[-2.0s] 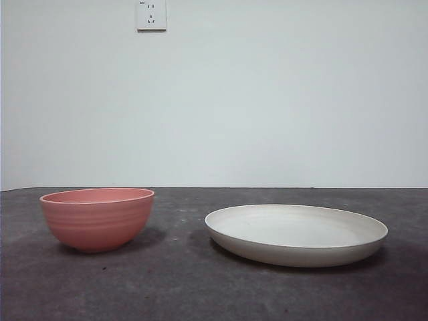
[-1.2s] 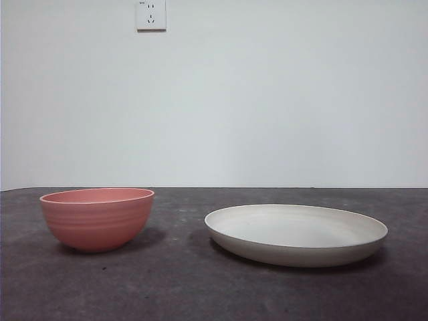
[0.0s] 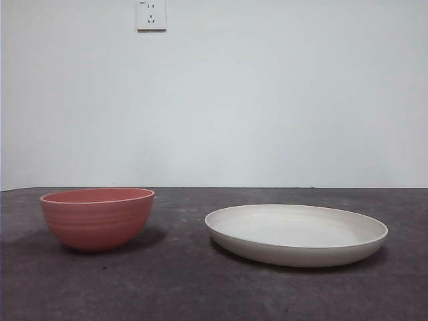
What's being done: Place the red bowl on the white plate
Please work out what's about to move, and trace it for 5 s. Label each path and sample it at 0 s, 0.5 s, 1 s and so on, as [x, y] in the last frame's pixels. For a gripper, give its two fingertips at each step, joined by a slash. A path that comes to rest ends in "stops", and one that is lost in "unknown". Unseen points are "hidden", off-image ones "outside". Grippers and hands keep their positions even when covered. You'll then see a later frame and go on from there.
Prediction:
red bowl: [97, 219] [97, 219] [97, 219] [97, 219] [97, 219] [97, 219] [96, 219] [93, 219] [128, 178] [221, 167] [276, 202]
left gripper: outside outside outside outside [23, 92]/[88, 66] [31, 181]/[95, 168] [31, 212]/[84, 203] [44, 207]/[61, 205] [81, 160]/[91, 160] [173, 150]/[182, 149] [228, 185]/[237, 184]

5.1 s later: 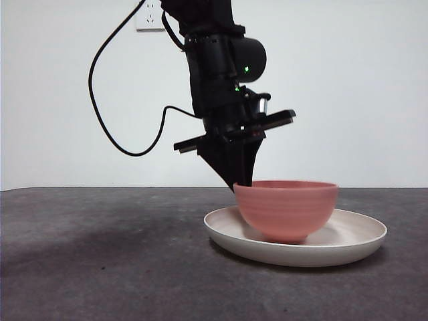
left gripper: [238, 194]/[246, 192] [228, 191]/[271, 184] [175, 31]/[239, 0] outside [0, 47]/[13, 15] outside outside outside outside outside outside
right gripper: outside outside outside outside outside outside [385, 51]/[427, 74] [365, 155]/[425, 179] [352, 208]/[384, 228] [345, 223]/[367, 229] [353, 226]/[360, 226]

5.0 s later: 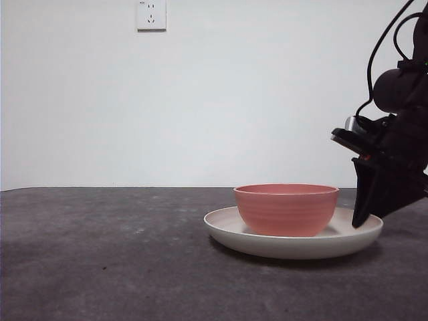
red bowl: [286, 212] [228, 177] [180, 214] stops
white plate: [294, 231] [234, 197] [185, 235] stops
right gripper: [355, 227]/[362, 228] [299, 189]/[306, 190] [257, 227]/[266, 228] [258, 165]/[301, 186] [303, 49]/[361, 79] [338, 0]/[392, 29] outside outside outside outside outside

